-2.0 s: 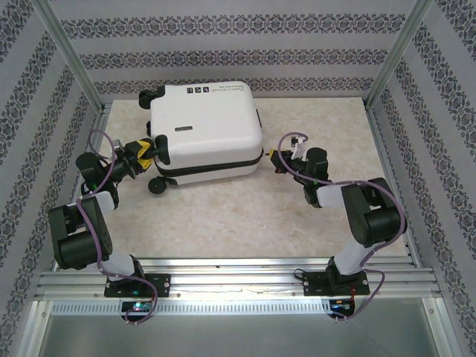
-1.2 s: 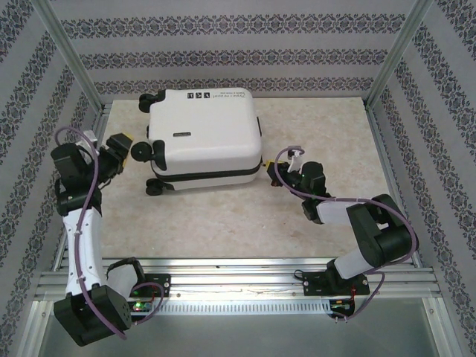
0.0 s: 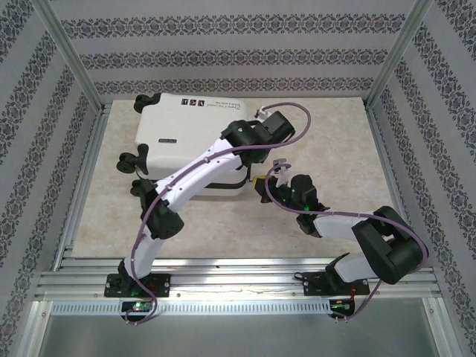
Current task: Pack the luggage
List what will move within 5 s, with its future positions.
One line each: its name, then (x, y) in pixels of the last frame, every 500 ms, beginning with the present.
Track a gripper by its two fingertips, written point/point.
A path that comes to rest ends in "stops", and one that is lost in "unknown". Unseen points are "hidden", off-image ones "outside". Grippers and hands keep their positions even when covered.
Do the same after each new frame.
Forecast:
robot's left gripper: (239, 136)/(256, 145) (230, 143)/(245, 154) (231, 146)/(244, 155) (231, 147)/(244, 155) (231, 148)/(244, 156) (231, 150)/(244, 157) (228, 152)/(241, 160) (223, 156)/(237, 163) (180, 157)/(200, 163) (143, 168)/(166, 166) (142, 176)/(164, 174)
robot's right gripper: (254, 178)/(254, 178) (255, 178)/(255, 177) (258, 172)/(258, 172) (259, 160)/(259, 160) (258, 145)/(258, 145) (256, 137)/(256, 137) (271, 116)/(272, 116) (271, 114)/(272, 114) (258, 136)/(261, 139) (246, 146)/(250, 151) (242, 152)/(245, 156)

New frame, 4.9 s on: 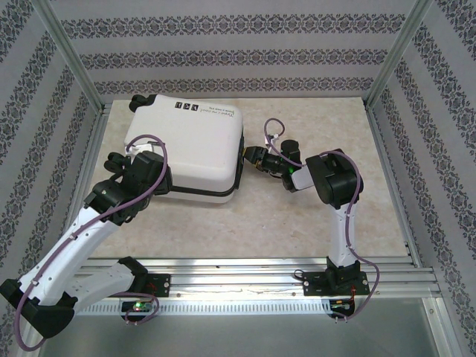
robot's left gripper: (141, 175)/(163, 173) (143, 177)/(165, 174) (141, 175)/(161, 171) (139, 168)/(159, 164) (149, 154)/(168, 151) (190, 147)/(209, 150) (195, 145)/(214, 148) (202, 145)/(221, 149) stops
robot's right gripper: (242, 152)/(246, 156) (242, 153)/(243, 154) (245, 158)/(245, 158) (241, 179)/(242, 180) (248, 169)/(250, 169) (247, 153)/(251, 152) (239, 156)/(243, 155) (239, 158)/(242, 156) (243, 157)/(248, 155) (241, 155)/(245, 153) (239, 156)/(244, 155)

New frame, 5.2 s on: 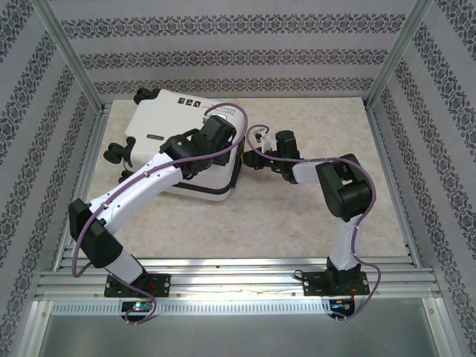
robot's left gripper: (205, 144)/(223, 148) (213, 139)/(231, 144) (222, 118)/(240, 125) (218, 119)/(234, 126) (216, 124)/(233, 129) (214, 126)/(231, 130) (213, 129)/(230, 133) (210, 132)/(226, 136) (209, 135)/(226, 139) (195, 141)/(213, 146) (191, 146)/(210, 147)
robot's right gripper: (240, 156)/(243, 155) (242, 158)/(242, 157) (242, 159)/(242, 159) (242, 158)/(242, 158) (243, 152)/(243, 152) (242, 141)/(242, 141) (242, 140)/(242, 140) (248, 147)/(251, 148) (234, 154)/(241, 157) (232, 151)/(237, 154) (230, 150)/(232, 151)

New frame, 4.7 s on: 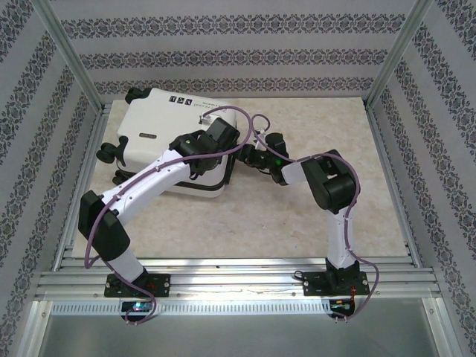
white wheeled suitcase: (173, 141) (171, 143) (170, 144) (169, 151) (168, 156) stops
robot's left gripper: (194, 143)/(212, 147) (189, 146)/(208, 147) (182, 148)/(201, 147) (177, 144)/(196, 143) (183, 136)/(201, 136) (183, 136)/(201, 136) (185, 139)/(203, 138) stops
robot's right gripper: (231, 151)/(236, 153) (230, 150)/(231, 151) (232, 158)/(233, 159) (228, 179)/(229, 180) (220, 188)/(222, 189) (221, 205)/(225, 203) (234, 184)/(239, 180) (230, 183)/(235, 178) (225, 181)/(230, 177) (226, 178)/(227, 178) (231, 174)/(231, 174)

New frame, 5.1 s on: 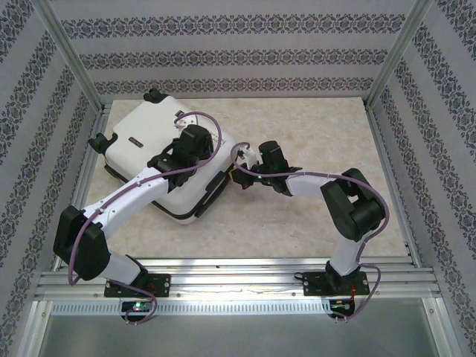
white wheeled suitcase: (168, 156) (168, 156) (169, 155) (169, 154) (168, 156) (167, 158) (168, 162) (169, 165) (167, 168) (163, 166) (161, 165)
robot's left gripper: (187, 142)/(205, 140) (188, 141)/(205, 140) (204, 124)/(222, 126) (212, 116)/(227, 120) (215, 133)/(228, 136) (214, 135)/(227, 137) (213, 137)/(226, 138) (216, 144)/(228, 146) (205, 169)/(221, 170) (202, 157)/(222, 162) (203, 147)/(223, 153)
robot's right gripper: (231, 172)/(231, 172) (237, 162)/(237, 162) (237, 159)/(237, 159) (238, 158)/(238, 158) (239, 166)/(239, 166) (240, 161)/(240, 161) (241, 154)/(241, 154) (244, 157)/(244, 157) (238, 188)/(239, 188) (238, 183)/(238, 183) (238, 179)/(238, 179)

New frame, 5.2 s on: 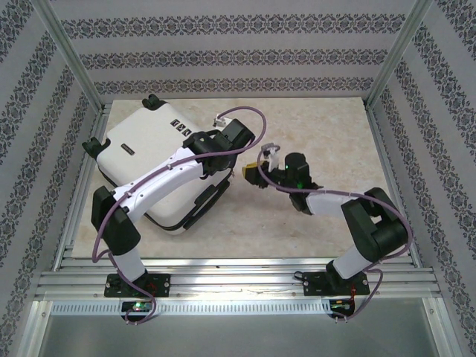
white wheeled suitcase: (161, 164) (161, 164) (160, 163) (182, 152) (192, 146) stops
robot's left gripper: (205, 146)/(226, 152) (120, 169)/(144, 162) (123, 182)/(143, 173) (137, 154)/(154, 147) (184, 138)/(203, 138) (221, 141)/(238, 147) (220, 142)/(237, 148) (219, 142)/(236, 148) (218, 143)/(235, 148) (218, 143)/(235, 146) (216, 143)/(232, 146)
robot's right gripper: (243, 169)/(247, 166) (224, 148)/(229, 147) (218, 152)/(221, 151) (229, 167)/(232, 164) (238, 187)/(245, 182) (238, 206)/(247, 200) (230, 204)/(239, 197) (233, 201)/(233, 201) (238, 200)/(238, 200) (243, 195)/(243, 195) (250, 185)/(258, 181)

